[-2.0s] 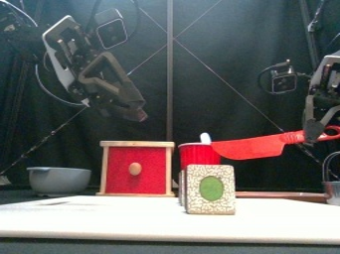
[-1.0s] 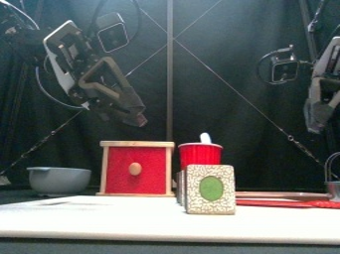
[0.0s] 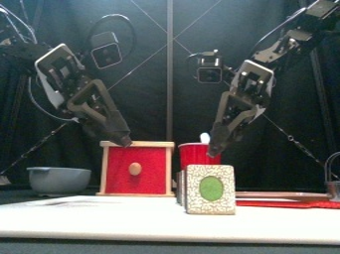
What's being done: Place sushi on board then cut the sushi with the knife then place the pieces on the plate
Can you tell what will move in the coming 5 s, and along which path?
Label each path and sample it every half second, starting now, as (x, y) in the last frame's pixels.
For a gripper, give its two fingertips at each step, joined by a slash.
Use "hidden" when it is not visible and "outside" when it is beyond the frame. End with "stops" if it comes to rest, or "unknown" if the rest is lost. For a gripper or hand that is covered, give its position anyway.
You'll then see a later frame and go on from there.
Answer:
sushi piece with red centre: hidden hidden hidden hidden hidden (230, 148) (250, 165) (260, 190) stops
robot's left gripper: (137, 145)/(134, 131) (132, 152)/(127, 139) (131, 152)/(126, 140) (130, 153)/(126, 141) stops
robot's right gripper: (208, 138)/(206, 153) (190, 157)/(189, 167) (183, 160)/(185, 169) (186, 174)/(187, 181) (187, 174)/(188, 179) (215, 141)/(215, 148) (241, 159)/(243, 163) (244, 168)/(248, 173) (224, 130)/(222, 144) (200, 148)/(197, 161) (189, 159)/(187, 170)

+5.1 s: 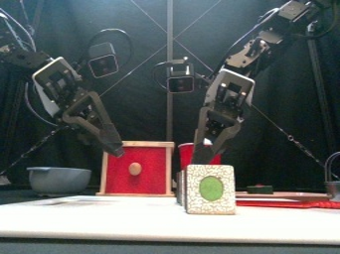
sushi piece with green centre: (193, 187) (192, 187) (207, 175) (252, 163) (290, 181) (295, 190) stops
sushi piece with red centre: (200, 188) (200, 188) (200, 188) (200, 188) (200, 188) (200, 188) (200, 188) (202, 185) (217, 169) (233, 152) (255, 168)
robot's right gripper: (189, 162)/(187, 172) (182, 174)/(181, 182) (193, 155)/(191, 163) (250, 153)/(250, 159) (282, 171)/(286, 177) (263, 139)/(261, 153) (234, 125)/(225, 145) (200, 153)/(194, 170) (184, 172)/(182, 180) (218, 143)/(217, 152) (257, 164)/(258, 169)

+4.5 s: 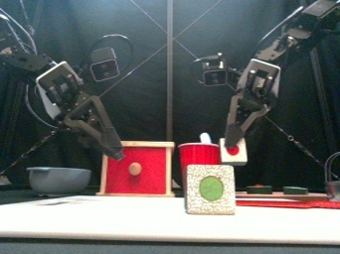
sushi piece with red centre: (233, 151) (256, 169) (270, 182) (269, 190) stops
sushi piece with green centre: (210, 189) (210, 189) (210, 189) (210, 189) (210, 189) (210, 189) (215, 183) (232, 174) (258, 170) (274, 181) (278, 187)
robot's right gripper: (221, 141)/(221, 150) (257, 165)/(258, 169) (258, 172)/(261, 178) (232, 135)/(232, 150) (219, 113)/(210, 141) (199, 141)/(191, 167) (193, 173)/(187, 188) (218, 141)/(216, 154) (253, 158)/(257, 164) (265, 184)/(272, 187) (258, 159)/(266, 166)

